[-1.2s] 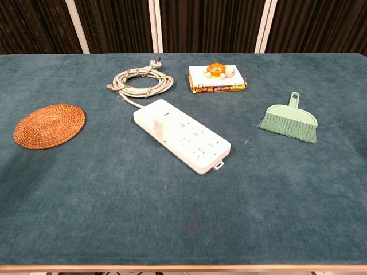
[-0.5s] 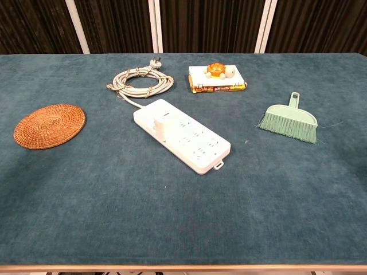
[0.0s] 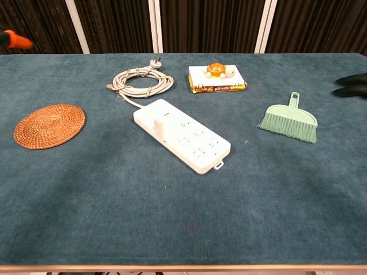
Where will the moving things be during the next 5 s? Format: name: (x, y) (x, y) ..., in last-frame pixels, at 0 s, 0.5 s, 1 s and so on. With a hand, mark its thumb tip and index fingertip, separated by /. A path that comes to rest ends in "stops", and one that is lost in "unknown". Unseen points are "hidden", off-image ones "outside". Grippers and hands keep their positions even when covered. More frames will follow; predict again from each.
left robot hand: (0, 119)/(32, 44) (85, 125)/(125, 50) (125, 133)/(166, 64) (140, 148)/(184, 86) (149, 158)/(191, 99) (153, 160)/(190, 108) (157, 153)/(187, 111) (159, 148)/(183, 115) (162, 144)/(181, 119) stops
right robot hand: (366, 150)/(332, 93) (284, 184)/(239, 133) (246, 178)/(208, 144) (233, 176)/(198, 149) (227, 174)/(194, 147) (228, 178)/(195, 151) (232, 180)/(198, 154) (234, 182)/(200, 156) stops

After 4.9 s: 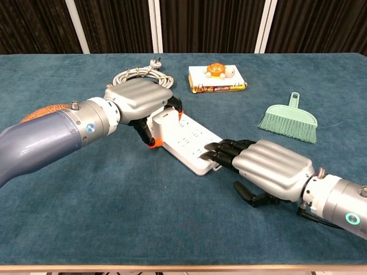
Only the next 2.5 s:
white plug-in charger: (166, 125) (170, 121) (176, 116) (182, 91) (147, 84) (61, 136)
left robot hand: (162, 143)/(179, 119) (165, 139)/(183, 113) (171, 135)/(190, 108) (180, 113)/(198, 85) (160, 97)/(177, 64) (106, 121)/(125, 84)
right robot hand: (234, 184)/(200, 156) (235, 185)/(201, 157) (234, 187)/(200, 157) (232, 187)/(199, 159) (250, 167)/(217, 135) (299, 120)/(266, 71)

